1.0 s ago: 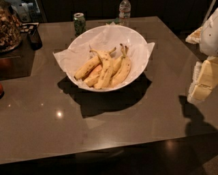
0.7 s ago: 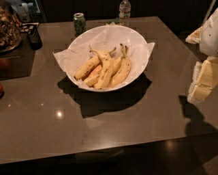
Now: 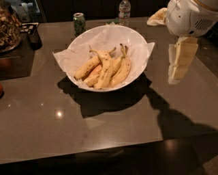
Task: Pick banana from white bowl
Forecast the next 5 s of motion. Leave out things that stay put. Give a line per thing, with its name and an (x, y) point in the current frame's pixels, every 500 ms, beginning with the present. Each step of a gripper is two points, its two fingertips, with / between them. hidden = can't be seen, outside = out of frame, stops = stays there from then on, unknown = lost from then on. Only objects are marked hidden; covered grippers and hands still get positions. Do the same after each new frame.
white robot gripper with yellowish fingers: (147, 23)/(172, 83) (129, 17)/(163, 76) (116, 17)/(151, 72) (105, 19)/(138, 69) (100, 21)/(132, 69) (97, 25)/(127, 73) (97, 27)/(125, 75) (95, 29)/(121, 76) (93, 32)/(119, 77) (97, 41)/(120, 84) (99, 45)/(118, 87)

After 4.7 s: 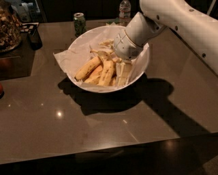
spotted yellow banana: (107, 67) (107, 67) (107, 67) (107, 67) (107, 67) (104, 64) (106, 58) (111, 55) (117, 53) (122, 52) (123, 55)
white robot gripper with yellowish fingers: (99, 44)/(119, 88) (99, 46)/(118, 87) (98, 48)/(115, 86) (99, 49)/(112, 84) (99, 49)/(110, 83) (100, 52)/(110, 76) (104, 53)/(112, 68) (110, 51)/(116, 66) (118, 50)/(121, 66) (124, 49)/(125, 67) (128, 52)/(128, 72)

